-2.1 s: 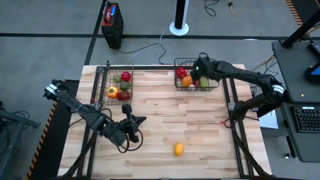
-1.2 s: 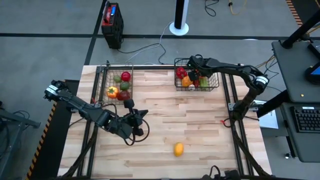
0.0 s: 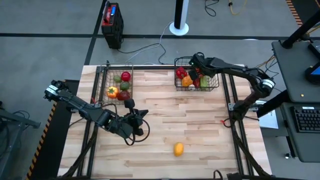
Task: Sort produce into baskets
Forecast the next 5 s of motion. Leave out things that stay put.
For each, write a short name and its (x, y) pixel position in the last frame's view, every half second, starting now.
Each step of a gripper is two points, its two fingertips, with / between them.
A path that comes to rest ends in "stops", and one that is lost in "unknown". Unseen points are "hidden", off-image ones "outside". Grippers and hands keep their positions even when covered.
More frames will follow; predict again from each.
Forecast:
robot's left gripper: (148, 110)/(148, 110) (154, 121)/(154, 121) (165, 133)/(165, 133) (166, 140)/(166, 140) (172, 141)/(172, 141) (174, 144)/(175, 145) (175, 143)/(179, 148) (177, 143)/(182, 151) stops
robot's right gripper: (197, 71)/(206, 67) (183, 97)/(191, 89) (190, 140)/(197, 131) (197, 151)/(202, 140) (197, 153)/(201, 142) (206, 162)/(210, 151) stops

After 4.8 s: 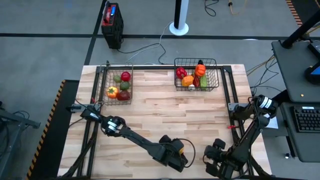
yellow mango: (178, 149) (178, 148) hidden (163, 129) (152, 116) hidden (115, 78) (114, 80) (113, 83) stops
robot's left gripper: (175, 143)/(183, 152) (175, 144)/(181, 153) (175, 145)/(179, 152) (165, 130)/(169, 138) (155, 117)/(158, 125) (125, 91)/(130, 97) (111, 81)/(117, 85) (110, 78)/(116, 82) (108, 76)/(115, 81) (116, 78)/(124, 84) (141, 105)/(144, 116)
robot's right gripper: (205, 163)/(209, 151) (204, 162)/(208, 151) (203, 162)/(207, 150) (191, 162)/(193, 149) (180, 153)/(181, 140) (175, 140)/(177, 127) (176, 121)/(178, 109) (175, 121)/(178, 109) (175, 121)/(178, 109) (173, 121)/(175, 109) (170, 114)/(174, 103)

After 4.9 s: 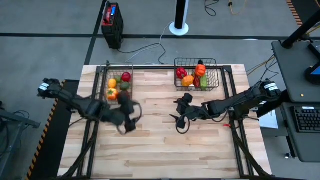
robot's left gripper: (139, 103)/(142, 113) (147, 104)/(149, 116) (135, 96)/(136, 107) (129, 94)/(131, 104) (117, 88)/(119, 98) (120, 91)/(122, 100) stops
robot's right gripper: (170, 114)/(173, 103) (170, 118)/(170, 105) (183, 113)/(183, 101) (195, 112)/(195, 100) (197, 110)/(197, 99) (201, 110)/(201, 98) (207, 109)/(206, 96) (209, 110)/(208, 97) (204, 113)/(202, 102) stops

